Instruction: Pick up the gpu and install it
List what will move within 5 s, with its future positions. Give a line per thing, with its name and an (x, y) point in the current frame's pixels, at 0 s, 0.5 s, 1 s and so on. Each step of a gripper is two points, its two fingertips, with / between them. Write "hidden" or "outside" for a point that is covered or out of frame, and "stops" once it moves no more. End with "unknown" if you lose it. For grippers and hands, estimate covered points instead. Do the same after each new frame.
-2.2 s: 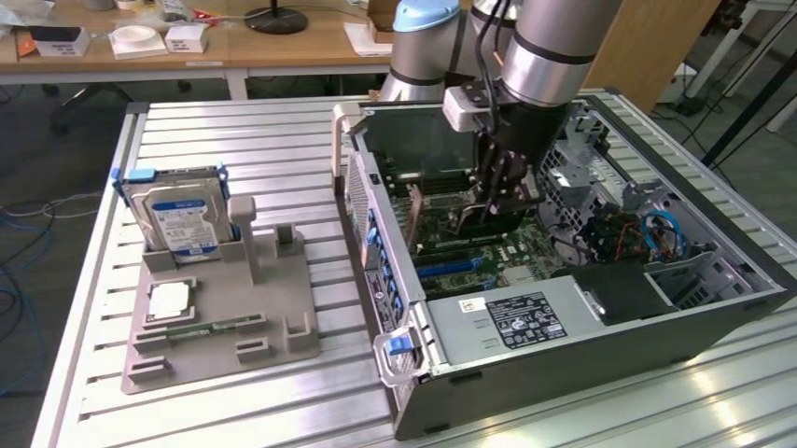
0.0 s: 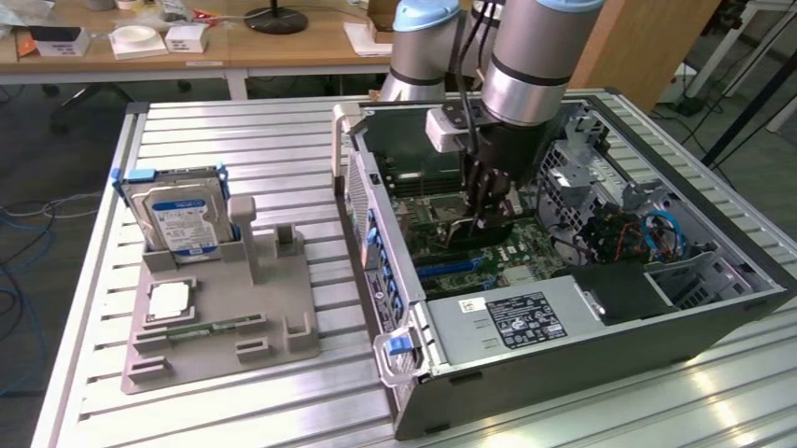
black graphics card: (467, 235) (466, 236) (465, 238) (463, 240) (462, 241) (461, 242) (460, 243) (460, 244) stops
gripper: (470, 226)/(475, 235) (468, 227)/(473, 236) (468, 230)/(473, 239) (465, 231)/(470, 240) (464, 233)/(469, 242) (464, 234)/(469, 243) (463, 235)/(468, 244) stops

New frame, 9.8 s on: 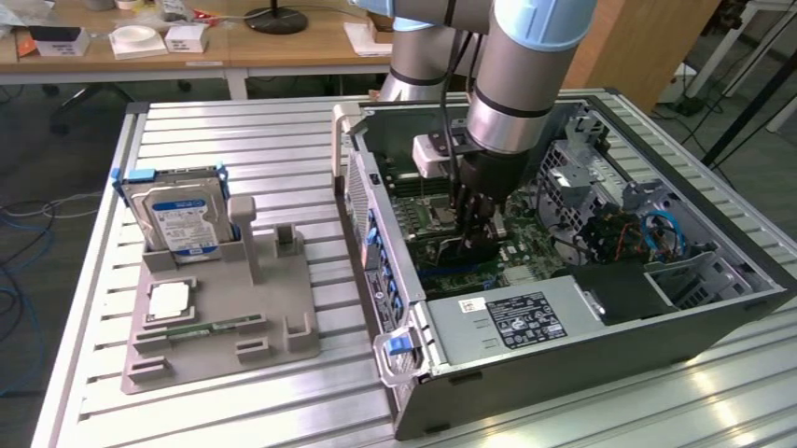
gripper: (459, 244)/(464, 254) (459, 245)/(463, 254) (459, 246)/(463, 255) (459, 246)/(463, 255) (458, 246)/(462, 256) (457, 246)/(462, 256) (457, 243)/(464, 256) (459, 237)/(466, 251) (463, 234)/(466, 240) stops

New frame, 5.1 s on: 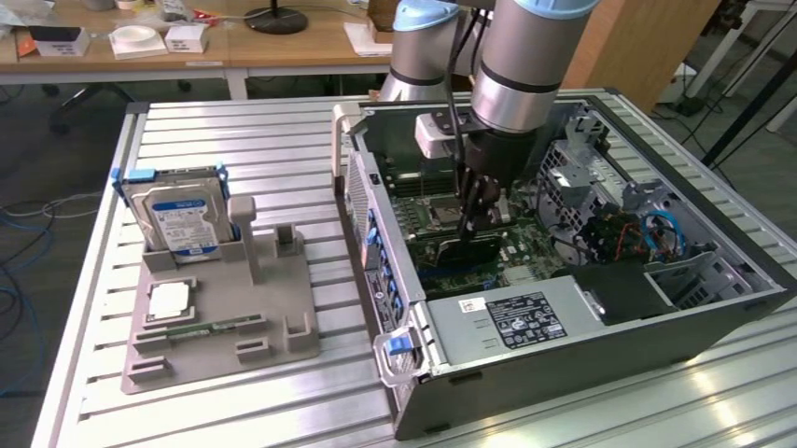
gripper: (465, 237)/(465, 237) (465, 237)/(465, 237) (465, 237)/(465, 238) (460, 238)/(460, 238) (459, 238)/(459, 239) (459, 240)/(459, 240) (459, 239)/(459, 240) (459, 230)/(460, 231) (445, 231)/(446, 231) (434, 232)/(434, 233) (422, 233)/(422, 234)

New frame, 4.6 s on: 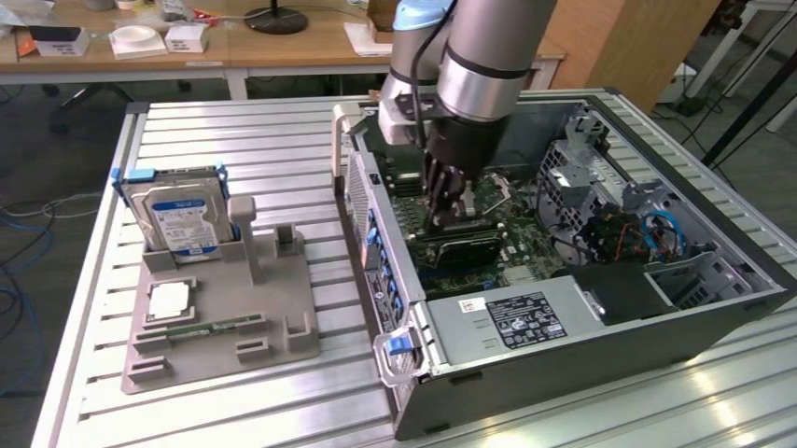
gripper: (431, 233)/(432, 233) (420, 233)/(420, 234) (416, 233)/(417, 234) (406, 232)/(406, 233) (401, 233)/(401, 233) (399, 233)/(399, 234) (400, 230)/(400, 231) (400, 229)/(400, 229) (399, 230)/(399, 231) stops

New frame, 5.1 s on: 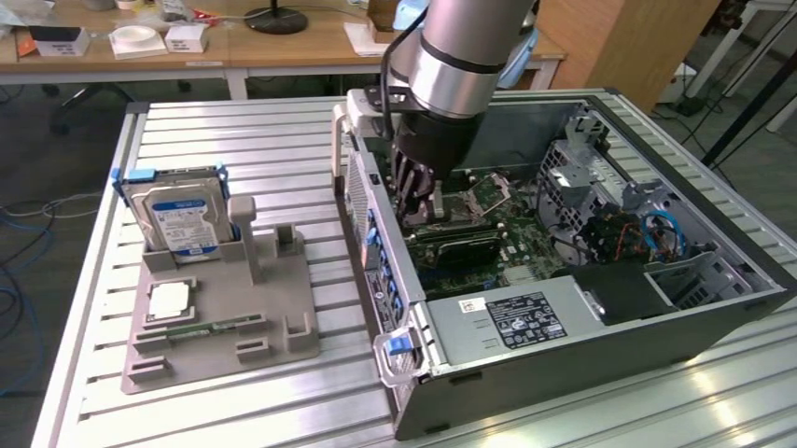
gripper: (400, 236)/(400, 236) (408, 235)/(409, 235) (427, 233)/(427, 233) (445, 232)/(445, 232) (458, 231)/(458, 232) (461, 232)/(461, 233) (460, 238)/(461, 238) (460, 242)/(460, 242) (459, 244)/(459, 244) (459, 246)/(459, 246) (462, 236)/(462, 237)

